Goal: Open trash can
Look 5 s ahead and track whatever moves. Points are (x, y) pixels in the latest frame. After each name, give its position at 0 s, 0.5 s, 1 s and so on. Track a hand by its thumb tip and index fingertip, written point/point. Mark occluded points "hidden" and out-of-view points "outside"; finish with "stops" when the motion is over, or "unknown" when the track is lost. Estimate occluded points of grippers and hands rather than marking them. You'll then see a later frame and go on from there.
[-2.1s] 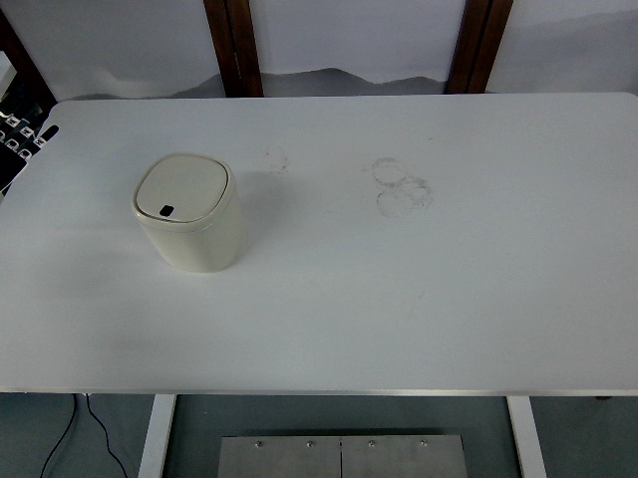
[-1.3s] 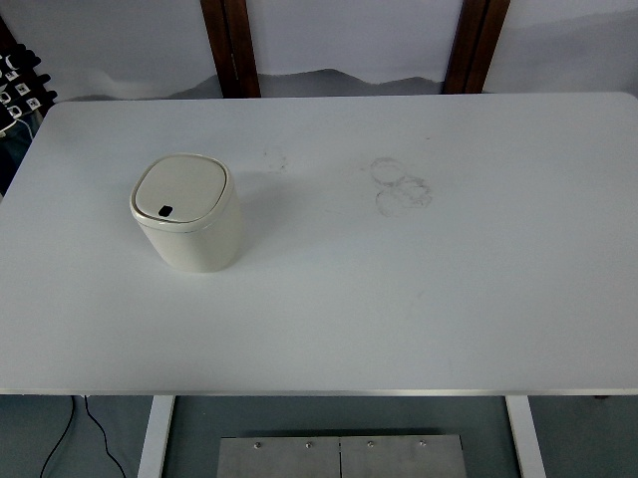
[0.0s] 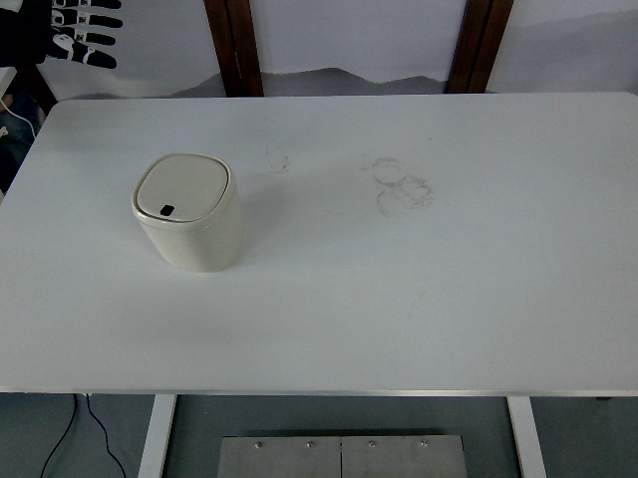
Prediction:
black and white robot hand: (114, 65)/(120, 4) (123, 51)/(129, 0) (121, 67)/(128, 2) (149, 111)/(178, 41) (166, 153)/(212, 79) (141, 193)/(196, 117) (107, 226)/(163, 151) (110, 246)/(166, 175) (120, 252)/(176, 182) (131, 257)/(187, 189) (139, 261)/(194, 194)

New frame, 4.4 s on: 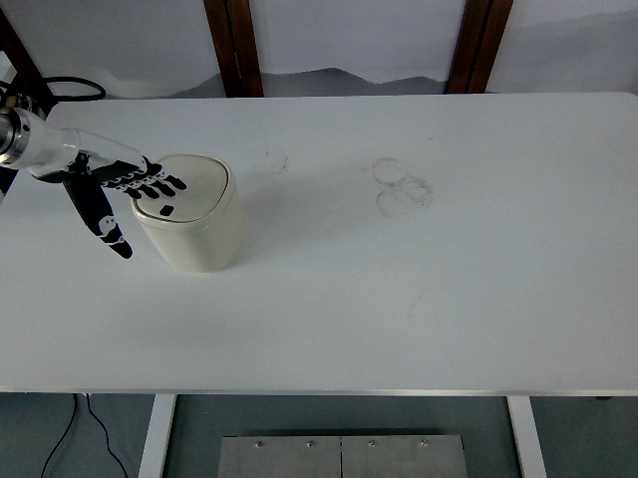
cream trash can lid: (182, 188) (182, 188) (182, 188) (182, 187) (183, 176) (184, 161) (185, 147) (185, 135) stops
black and white robot hand: (129, 256)/(184, 187) (139, 260)/(194, 193) (139, 264)/(193, 197) (140, 260)/(194, 193) (146, 242)/(198, 174) outside outside outside outside outside (10, 72)/(3, 58)

